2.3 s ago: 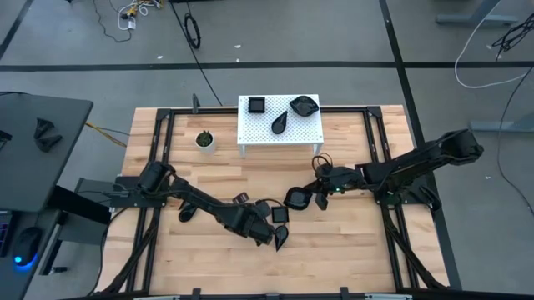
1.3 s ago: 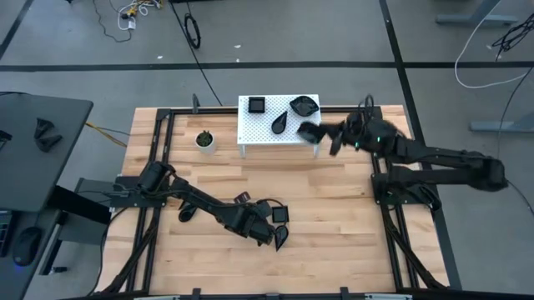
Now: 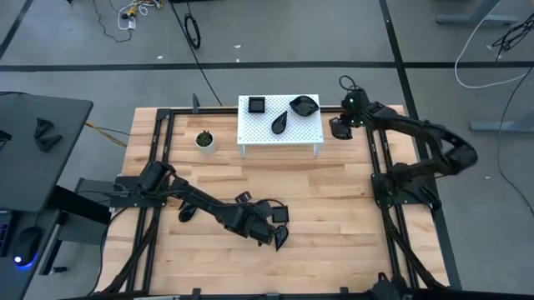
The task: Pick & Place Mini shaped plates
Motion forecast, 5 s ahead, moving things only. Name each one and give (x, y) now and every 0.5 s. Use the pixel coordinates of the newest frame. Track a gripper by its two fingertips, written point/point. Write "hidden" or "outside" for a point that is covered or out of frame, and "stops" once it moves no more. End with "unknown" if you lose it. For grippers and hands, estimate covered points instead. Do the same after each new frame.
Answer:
black leaf-shaped plate: (340, 128) (340, 128) (340, 129) (340, 129) (340, 131) (343, 139) (350, 150) (354, 164) (356, 178) stops
white perforated shelf: (279, 122) (279, 122) (279, 122) (279, 122) (279, 122) (279, 122) (279, 122) (276, 125) (271, 129) stops
black leaf-shaped plate: (305, 106) (305, 106) (305, 106) (305, 106) (305, 106) (304, 106) (301, 108) (297, 113) (293, 120) stops
black teardrop plate: (279, 123) (279, 123) (279, 123) (279, 123) (279, 123) (279, 123) (279, 123) (275, 127) (270, 132) stops
robot's right gripper: (341, 119)/(342, 119) (338, 115)/(338, 115) (343, 117)/(343, 117) (344, 117)/(344, 117) (340, 122)/(340, 122) (340, 130)/(340, 129) (347, 142)/(347, 142) (352, 157)/(352, 157) (353, 170)/(353, 170) (344, 173)/(345, 173) (306, 174)/(306, 174)

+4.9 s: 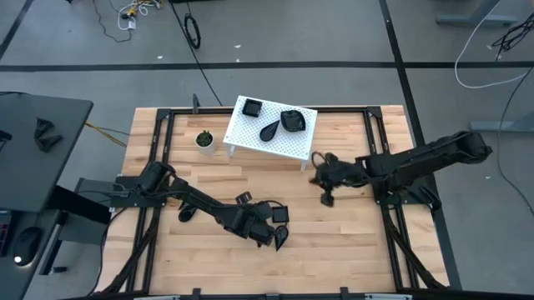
black leaf-shaped plate: (356, 178) (356, 178) (356, 178) (356, 178) (355, 178) (343, 187) (336, 192) (331, 197) (320, 202) (308, 208) (299, 212)
black leaf-shaped plate: (293, 120) (292, 114) (292, 109) stops
robot's left gripper: (262, 211)/(264, 215) (262, 211)/(264, 215) (262, 211)/(264, 215) (262, 211)/(264, 215) (262, 211)/(264, 215) (262, 211)/(264, 215) (262, 211)/(264, 215) (262, 211)/(264, 215) (269, 208)/(271, 212) (283, 205)/(284, 209) (294, 213)/(296, 216)
robot's right gripper: (311, 182)/(311, 182) (306, 155)/(306, 155) (306, 146)/(306, 146) (317, 178)/(317, 178) (358, 171)/(358, 171) (348, 182)/(348, 182) (323, 189)/(323, 189) (347, 200)/(349, 190) (328, 212)/(329, 197) (312, 214)/(310, 199) (312, 216)/(310, 204)

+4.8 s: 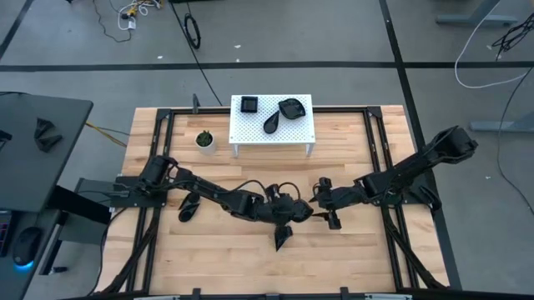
black leaf-shaped plate: (300, 212) (297, 213) (296, 217) (299, 218) (300, 219) (300, 219) (299, 220) (298, 221) (301, 216) (305, 206) (309, 198)
robot's left gripper: (294, 208)/(295, 213) (290, 219)/(291, 221) (289, 221)/(290, 222) (291, 222)/(292, 223) (292, 221)/(293, 222) (291, 224)/(292, 225) (289, 224)/(290, 225) (289, 222)/(290, 224) (290, 221)/(291, 222) (299, 218)/(299, 219) (295, 223)/(296, 224)
robot's right gripper: (312, 215)/(309, 202) (309, 221)/(307, 209) (309, 230)/(306, 218) (308, 228)/(305, 217) (316, 225)/(314, 214) (315, 228)/(315, 217) (312, 233)/(311, 222) (309, 234)/(307, 223) (308, 233)/(305, 222) (306, 229)/(304, 218) (309, 225)/(307, 214)

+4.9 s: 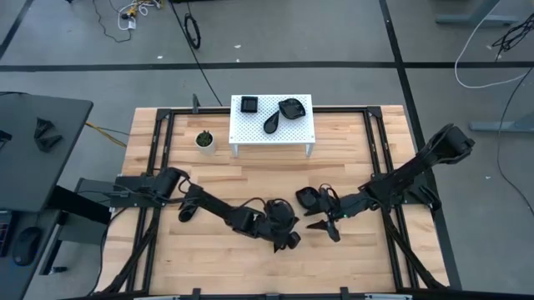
black leaf-shaped plate: (309, 198) (309, 198) (309, 200) (309, 202) (294, 162) (293, 102) (291, 106) stops
robot's left gripper: (298, 220)/(299, 221) (279, 233)/(280, 234) (278, 232)/(279, 233) (278, 232)/(279, 233) (278, 232)/(279, 233) (280, 231)/(281, 232) (282, 232)/(283, 233) (282, 231)/(283, 232) (274, 224)/(276, 225) (228, 227)/(229, 227) (226, 230)/(232, 231)
robot's right gripper: (306, 227)/(304, 216) (321, 196)/(325, 190) (317, 195)/(320, 190) (315, 194)/(315, 194) (300, 152)/(300, 152) (303, 97)/(303, 97) (300, 102)/(302, 101) (306, 113)/(309, 107) (317, 208)/(316, 202) (323, 215)/(323, 213) (322, 216)/(321, 213)

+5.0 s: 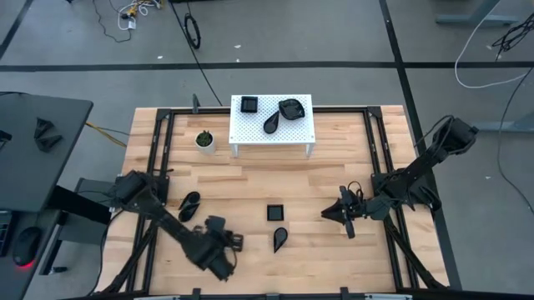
black square plate: (275, 212) (275, 212) (281, 216) (284, 217) (285, 216) (289, 212) stops
robot's left gripper: (226, 230)/(232, 231) (267, 210)/(273, 212) (273, 217)/(276, 218) (272, 212)/(276, 214) (274, 213)/(280, 216) (278, 219)/(283, 222) (280, 212)/(285, 215) (281, 213)/(286, 217) (281, 210)/(284, 213) stops
robot's right gripper: (322, 216)/(321, 213) (320, 213)/(320, 210) (320, 212)/(320, 209) (320, 212)/(320, 209) (320, 212)/(320, 209) (320, 211)/(320, 209) (320, 211)/(320, 209) (319, 213)/(318, 206) (306, 210)/(305, 203) (301, 209)/(301, 208) (297, 211)/(297, 210)

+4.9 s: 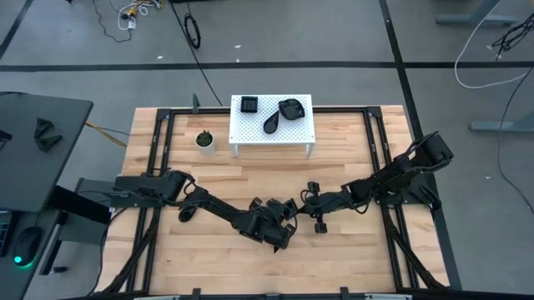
black square plate: (288, 209) (290, 210) (292, 210) (290, 209) (290, 209) (294, 212) (304, 220) (310, 225) (308, 224) (305, 223) (304, 223)
robot's left gripper: (282, 210)/(283, 210) (284, 209)/(285, 209) (281, 216)/(281, 216) (284, 211)/(284, 211) (284, 210)/(285, 210) (285, 212)/(285, 212) (295, 216)/(295, 216) (297, 219)/(297, 220) (300, 220)/(300, 220) stops
robot's right gripper: (297, 211)/(297, 210) (295, 210)/(295, 210) (308, 214)/(308, 214) (299, 214)/(299, 213) (297, 214)/(297, 214) (293, 214)/(293, 214) (289, 206)/(289, 206) (325, 228)/(325, 228) (315, 227)/(315, 227) (311, 225)/(311, 224) (309, 222)/(309, 222)

